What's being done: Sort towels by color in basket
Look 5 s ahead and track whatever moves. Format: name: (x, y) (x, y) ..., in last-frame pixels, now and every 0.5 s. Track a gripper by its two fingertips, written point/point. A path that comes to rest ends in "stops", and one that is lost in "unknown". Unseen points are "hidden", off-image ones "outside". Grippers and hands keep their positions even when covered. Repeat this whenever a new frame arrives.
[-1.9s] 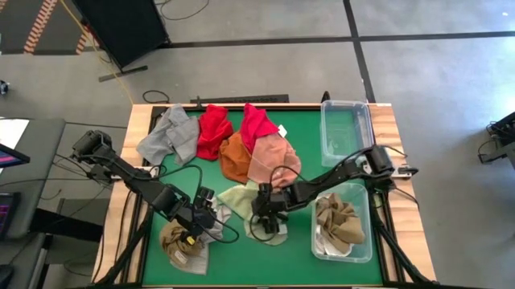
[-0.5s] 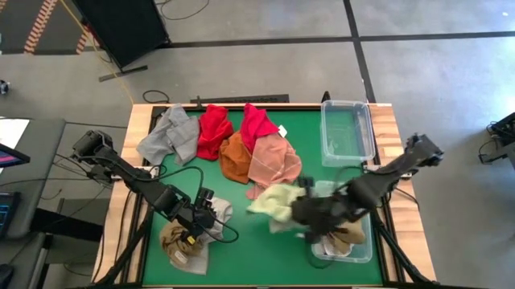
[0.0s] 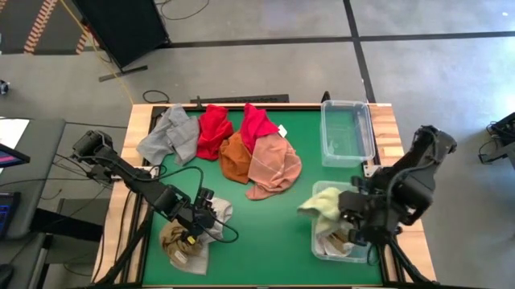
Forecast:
pale green towel: (325, 210) (327, 210) (332, 210) stops
tan towel: (181, 241) (181, 241) (181, 241) (181, 241) (181, 241) (181, 241) (182, 241) (184, 239) (187, 236) (191, 234) (205, 227)
robot's left gripper: (214, 214)/(210, 224) (215, 214)/(211, 225) (215, 214)/(211, 225) (215, 214)/(211, 225) (213, 213)/(209, 224) (208, 211)/(204, 222) (190, 213)/(187, 224) (186, 222)/(181, 241) (189, 220)/(185, 237) (191, 226)/(190, 228) (206, 225)/(206, 225)
robot's right gripper: (336, 214)/(336, 211) (346, 213)/(347, 211) (331, 213)/(332, 211) (329, 218)/(330, 216) (328, 222)/(330, 213) (326, 224)/(330, 211) (320, 223)/(322, 210) (319, 223)/(320, 210) (327, 220)/(331, 207) stops

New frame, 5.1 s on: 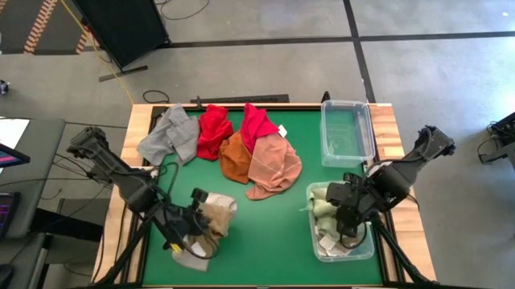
tan towel: (208, 226) (225, 218) (242, 211) (253, 211) (255, 212) (260, 203) (266, 201) (287, 208) (308, 214) (328, 221) (330, 223)
robot's left gripper: (211, 223)/(211, 223) (240, 200)/(240, 200) (253, 195)/(253, 195) (254, 199)/(254, 199) (260, 205)/(260, 205) (259, 206)/(259, 207) (252, 201)/(250, 206) (235, 194)/(232, 203) (231, 194)/(228, 203) (227, 196)/(224, 206) (227, 197)/(224, 207)
robot's right gripper: (333, 217)/(335, 203) (315, 219)/(314, 203) (278, 212)/(280, 195) (260, 212)/(260, 193) (249, 214)/(251, 188) (244, 204)/(245, 192) (260, 198)/(261, 196) (318, 188)/(318, 186) (338, 213)/(339, 212) (330, 233)/(331, 230) (329, 234)/(330, 232)

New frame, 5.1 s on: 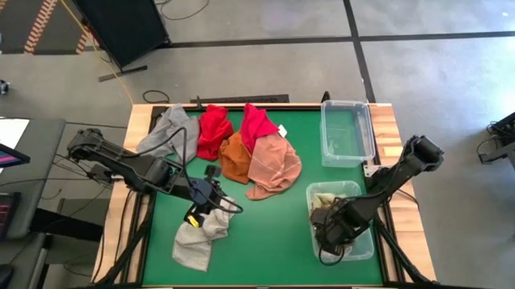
robot's left gripper: (226, 197)/(223, 207) (222, 203)/(218, 213) (214, 211)/(210, 220) (209, 212)/(206, 221) (212, 213)/(208, 224) (239, 213)/(234, 225) (269, 199)/(266, 212) (305, 203)/(302, 216) (321, 204)/(319, 217) (320, 211)/(320, 212) (317, 208)/(317, 208)
robot's right gripper: (330, 233)/(331, 230) (331, 232)/(334, 220) (333, 229)/(336, 217) (334, 229)/(337, 216) (334, 230)/(336, 217) (333, 229)/(335, 216) (328, 223)/(331, 210) (323, 215)/(327, 203) (323, 215)/(327, 202) (321, 211)/(325, 199) (326, 220)/(328, 206)

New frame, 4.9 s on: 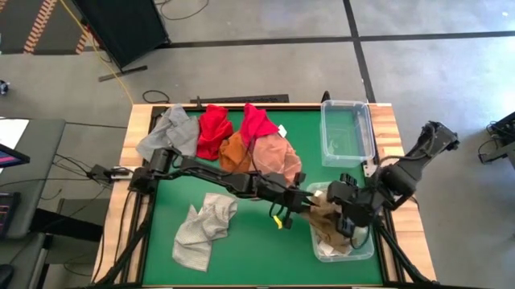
light grey towel: (202, 231) (202, 231) (202, 231) (202, 231) (202, 231) (203, 232) (206, 233) (209, 234) (217, 233) (232, 228) (238, 226)
robot's left gripper: (317, 208)/(317, 208) (318, 209)/(318, 209) (317, 208)/(316, 211) (288, 199)/(282, 212) (225, 199)/(219, 211) (200, 217)/(194, 228) (208, 221)/(198, 238) (208, 226)/(202, 236) (214, 231)/(213, 232) (232, 225)/(231, 226) (235, 222)/(234, 223)
robot's right gripper: (324, 218)/(327, 204) (323, 222)/(325, 211) (328, 217)/(328, 215) (333, 227)/(333, 226) (331, 228)/(331, 227) (330, 229)/(331, 227) (331, 230)/(332, 225) (334, 228)/(335, 223) (336, 227)/(337, 222) (336, 231)/(336, 226) (334, 231)/(335, 226)

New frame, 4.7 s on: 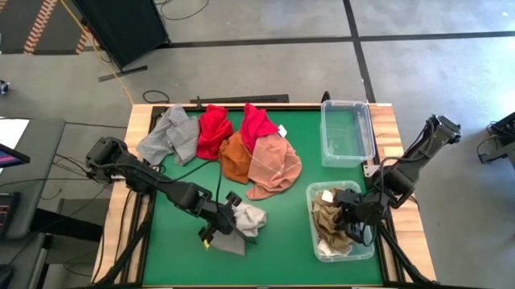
light grey towel: (237, 226) (238, 226) (239, 226) (242, 223) (249, 219) (267, 206) (281, 200) (287, 202) (288, 205) (289, 206) (311, 216)
robot's left gripper: (235, 223)/(234, 224) (235, 222)/(234, 223) (235, 222)/(235, 223) (238, 219)/(238, 220) (245, 217)/(244, 218) (261, 203)/(260, 204) (281, 196)/(280, 197) (289, 197)/(289, 198) (291, 197)/(290, 198) (293, 194)/(289, 203) (276, 193)/(269, 204)
robot's right gripper: (335, 230)/(336, 225) (334, 230)/(335, 225) (332, 229)/(333, 223) (333, 231)/(335, 219) (343, 220)/(345, 207) (323, 210)/(323, 193) (299, 207)/(299, 188) (289, 209)/(289, 191) (280, 207)/(281, 191) (284, 204)/(284, 199) (326, 217)/(326, 212)

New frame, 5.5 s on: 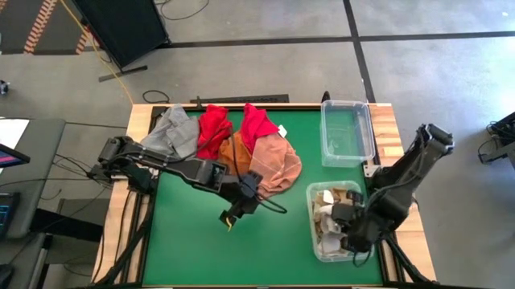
robot's left gripper: (260, 201)/(253, 211) (249, 210)/(242, 220) (243, 212)/(236, 222) (239, 213)/(233, 222) (240, 213)/(234, 222) (241, 213)/(234, 222) (244, 212)/(238, 221) (247, 208)/(241, 217) (248, 208)/(242, 217) (249, 208)/(243, 218) (260, 197)/(255, 207)
robot's right gripper: (337, 226)/(338, 222) (335, 232)/(336, 228) (333, 234)/(334, 230) (334, 237)/(337, 225) (338, 235)/(341, 223) (342, 228)/(345, 217) (345, 221)/(347, 210) (344, 212)/(343, 207) (335, 222)/(335, 222) (331, 229)/(331, 229) (329, 233)/(329, 231)

